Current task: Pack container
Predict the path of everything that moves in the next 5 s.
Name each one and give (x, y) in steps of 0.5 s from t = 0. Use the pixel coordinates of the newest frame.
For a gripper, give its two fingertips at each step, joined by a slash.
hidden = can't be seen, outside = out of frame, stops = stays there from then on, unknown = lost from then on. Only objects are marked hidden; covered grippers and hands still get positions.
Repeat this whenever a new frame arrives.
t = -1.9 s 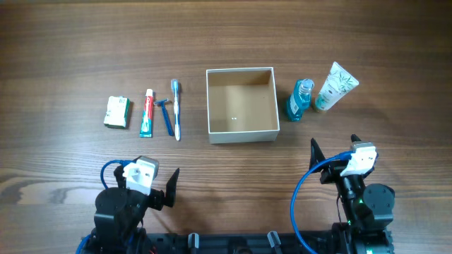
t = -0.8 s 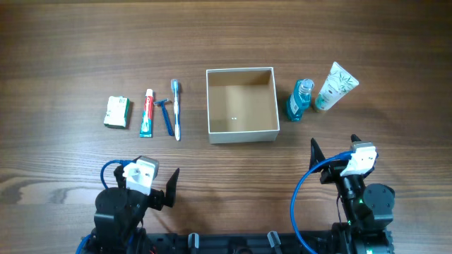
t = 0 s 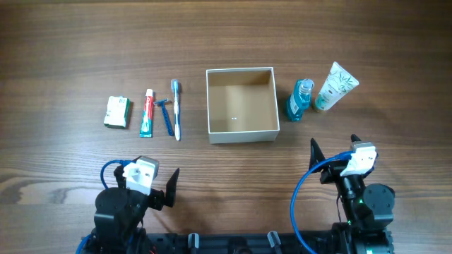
blue mouthwash bottle: (299, 100) (299, 100) (299, 100) (299, 100) (297, 100) (271, 96) (266, 92) (261, 88) stops
robot's right gripper: (313, 142)/(349, 138) (314, 131)/(350, 124) (288, 79)/(323, 79) (288, 93)/(318, 95) (298, 97)/(309, 98) (270, 101)/(283, 99) (259, 89)/(271, 89) (253, 89)/(276, 87) (338, 56)/(373, 61) (330, 76)/(353, 77) (337, 82)/(338, 82)

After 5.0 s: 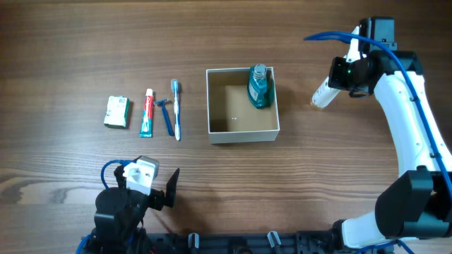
white lotion tube: (332, 86) (311, 92) (275, 97) (266, 100) stops
robot's left gripper: (143, 158)/(178, 171) (143, 158)/(178, 171) (143, 158)/(178, 171) (143, 158)/(178, 171) (143, 158)/(178, 171) (144, 141)/(181, 155) (135, 116)/(175, 121) (73, 119)/(110, 103) (96, 116)/(129, 115) (97, 107)/(125, 109) (108, 109)/(124, 109)
robot's right gripper: (337, 82)/(338, 82) (319, 94)/(322, 94) (281, 92)/(283, 92) (264, 95)/(283, 92) (315, 74)/(358, 75) (331, 77)/(370, 93) stops

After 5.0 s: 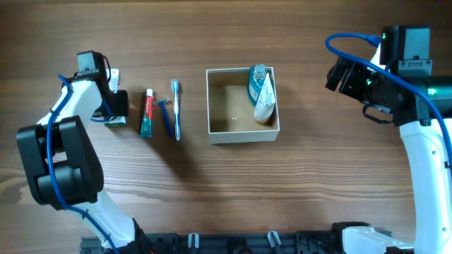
green and white soap packet: (116, 111) (120, 94) hidden (234, 107) (229, 107) stops
red and green toothpaste tube: (147, 114) (147, 114) hidden (147, 114) (147, 114) (147, 114) (148, 113) (151, 112) (218, 105) (244, 110) (248, 111)
robot's left gripper: (108, 109)/(124, 109) (116, 89)/(130, 89) (226, 92)/(240, 93) (218, 95)/(246, 100) (116, 99)/(152, 93) (132, 107)/(157, 106) (140, 109)/(153, 109) (146, 118)/(146, 118) (233, 89)/(235, 89) (204, 84)/(228, 82) (148, 116)/(168, 110)

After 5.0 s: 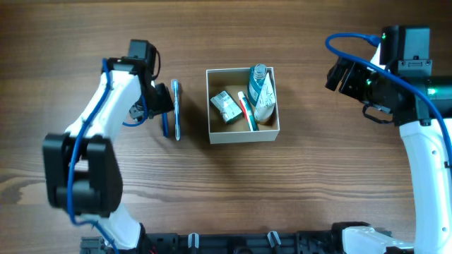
blue disposable razor: (165, 117) (162, 118) (199, 111) (226, 109) (237, 115) (244, 118) stops
blue and white toothbrush: (176, 109) (176, 109) (176, 109) (176, 109) (176, 109) (176, 108) (177, 106) (189, 96) (230, 103) (233, 108) (234, 107)
robot's left gripper: (148, 116)/(168, 110) (160, 117)/(164, 116) (170, 108)/(170, 108) (229, 104)/(235, 105) (168, 92)/(198, 88) (167, 102)/(182, 101) (179, 103)/(181, 103) (185, 83)/(186, 83) (231, 97)/(232, 97) (219, 89)/(232, 91) (125, 96)/(164, 87)

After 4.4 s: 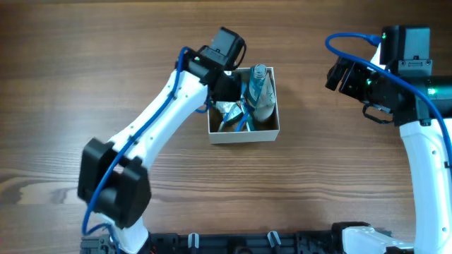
robot's left gripper: (224, 91)/(235, 92) (124, 96)/(164, 87) (125, 84)/(164, 74) (124, 129)/(160, 124) (139, 155)/(172, 154) stops
robot's right gripper: (331, 77)/(369, 93) (331, 77)/(369, 93) (331, 77)/(369, 93) (331, 76)/(369, 92) (331, 76)/(369, 92) (331, 76)/(369, 92) (335, 75)/(373, 90) (333, 106)/(379, 98) (307, 154)/(345, 143) (304, 150)/(340, 139) (304, 150)/(340, 139)

